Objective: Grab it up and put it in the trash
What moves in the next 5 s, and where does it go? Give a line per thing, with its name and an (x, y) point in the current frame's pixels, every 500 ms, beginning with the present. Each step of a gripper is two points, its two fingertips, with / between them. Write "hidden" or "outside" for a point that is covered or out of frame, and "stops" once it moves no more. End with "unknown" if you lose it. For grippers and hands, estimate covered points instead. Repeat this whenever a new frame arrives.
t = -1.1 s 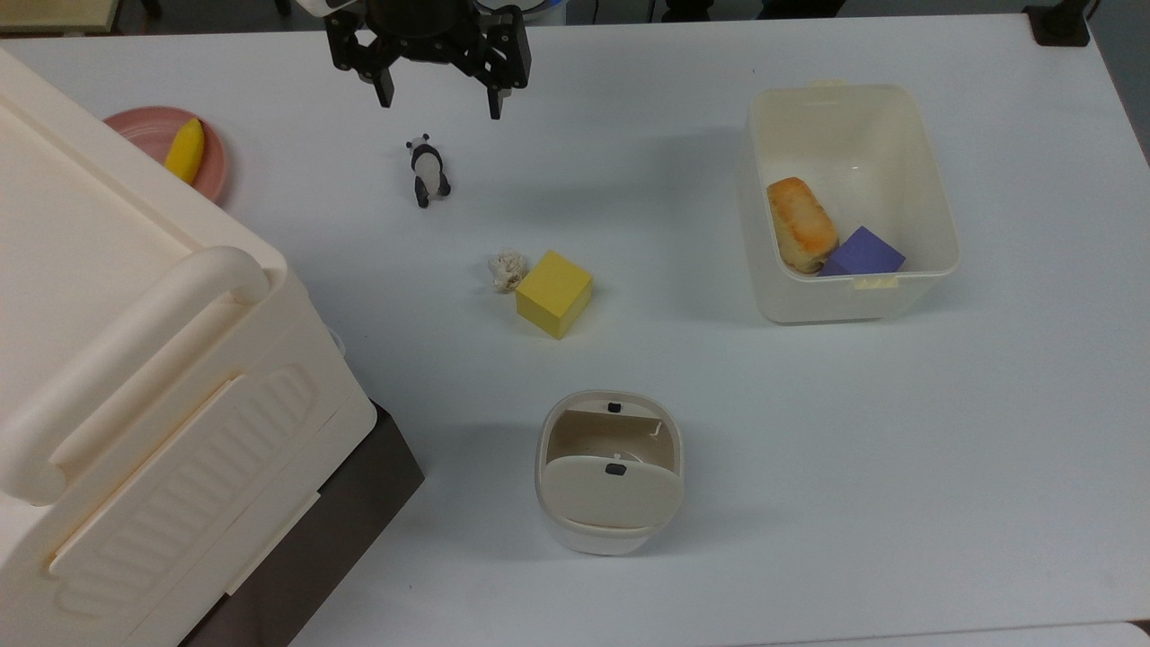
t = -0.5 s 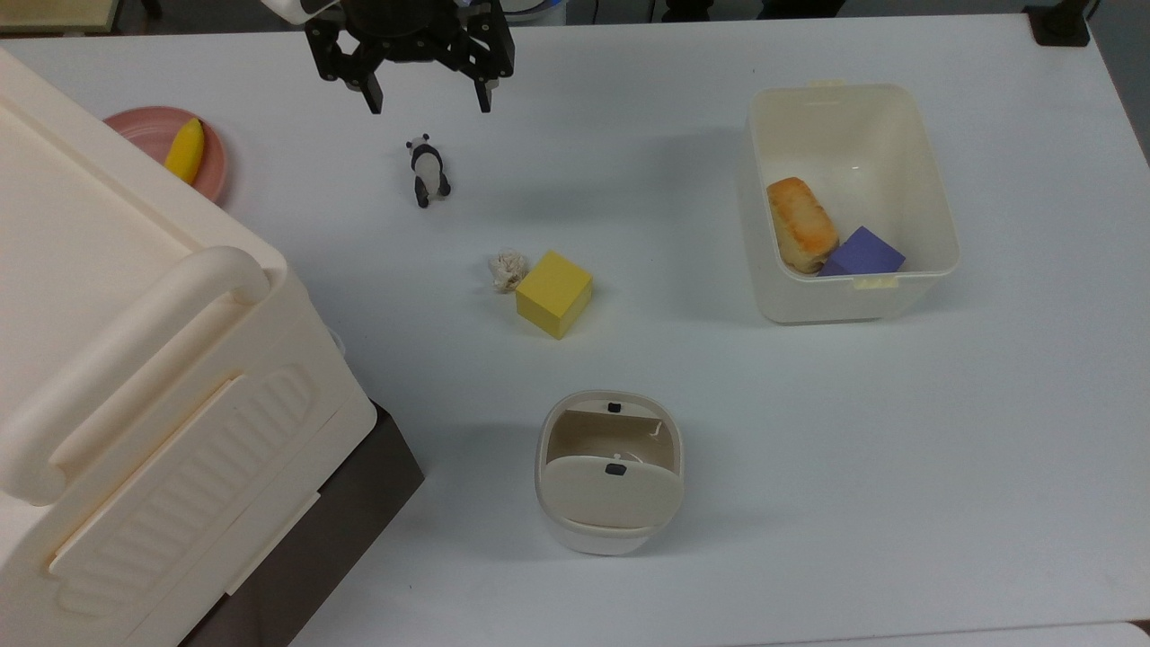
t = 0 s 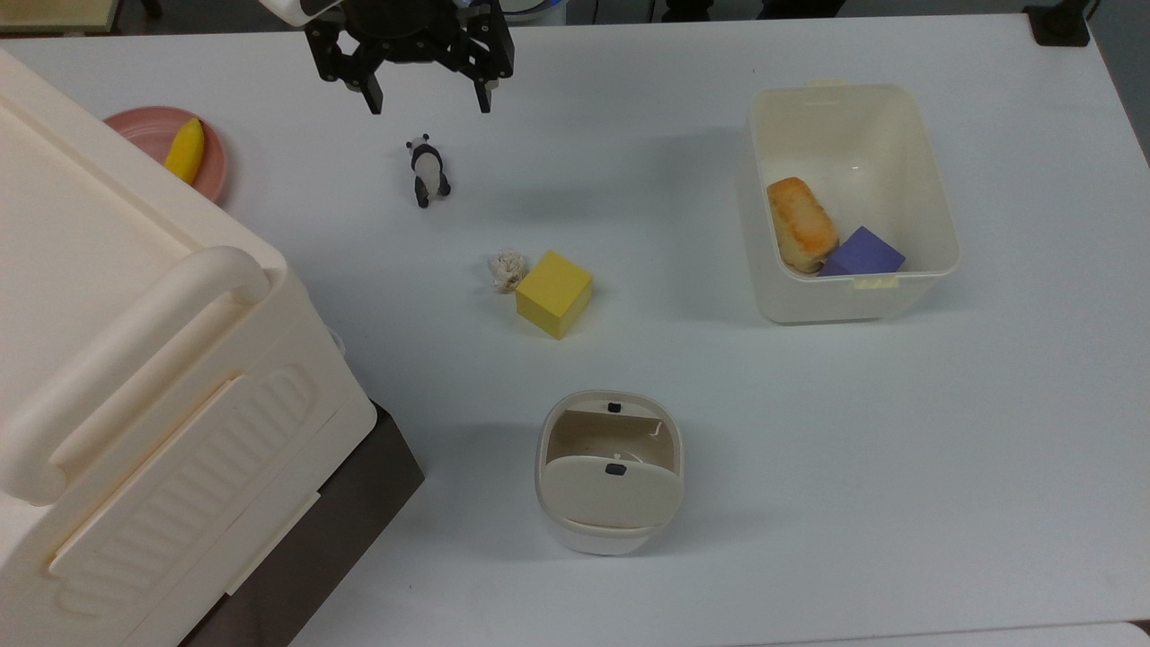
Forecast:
crumpled white paper ball: (509, 271) (509, 271) (509, 271) (509, 271) (509, 271) (509, 271) (513, 275) (516, 279) (503, 284) (493, 289) (553, 339)
gripper: (383, 105)/(481, 104) (389, 109)/(487, 107) (431, 189)/(518, 176) (449, 244)/(516, 206) (481, 278)/(546, 248) (482, 279)/(546, 249) (480, 284)/(534, 257) (508, 279)/(519, 274) (493, 284)/(505, 280) (481, 284)/(495, 283) (543, 348)/(558, 346)

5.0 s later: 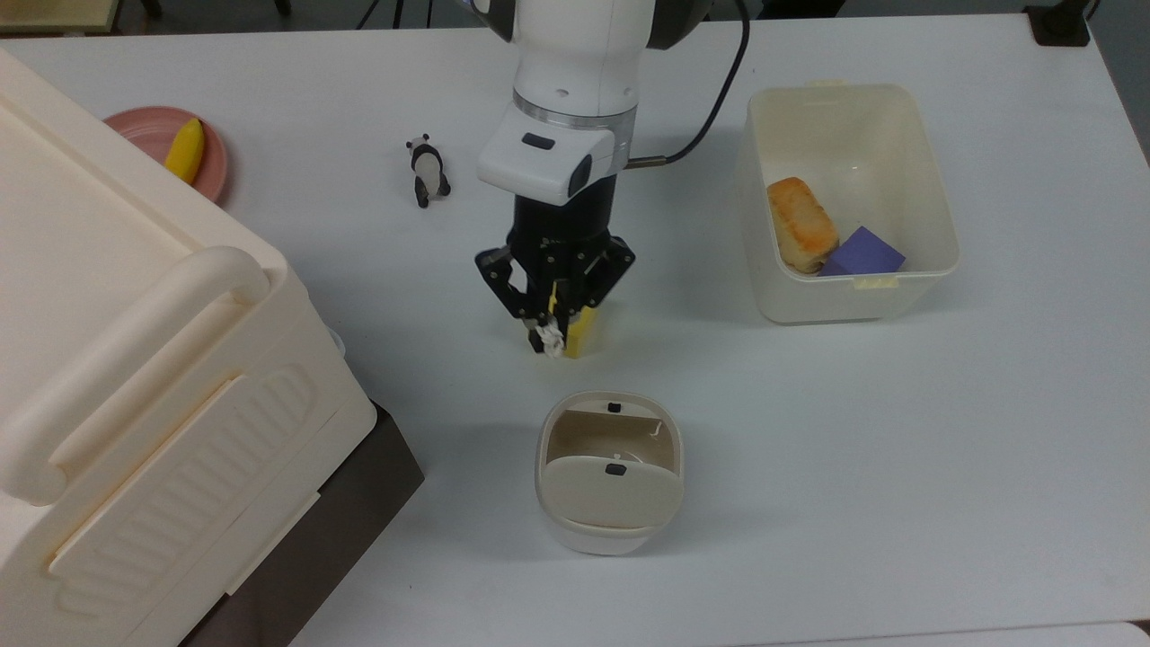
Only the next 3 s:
crumpled white paper ball: (548, 336) (623, 383) (622, 412) (592, 435) hidden (606, 448) (606, 448)
gripper: (538, 343)/(553, 341) (612, 391)/(627, 387) (612, 420)/(626, 416) (570, 435)/(605, 426) (543, 431)/(626, 410) (503, 355)/(598, 345) (455, 115)/(555, 120)

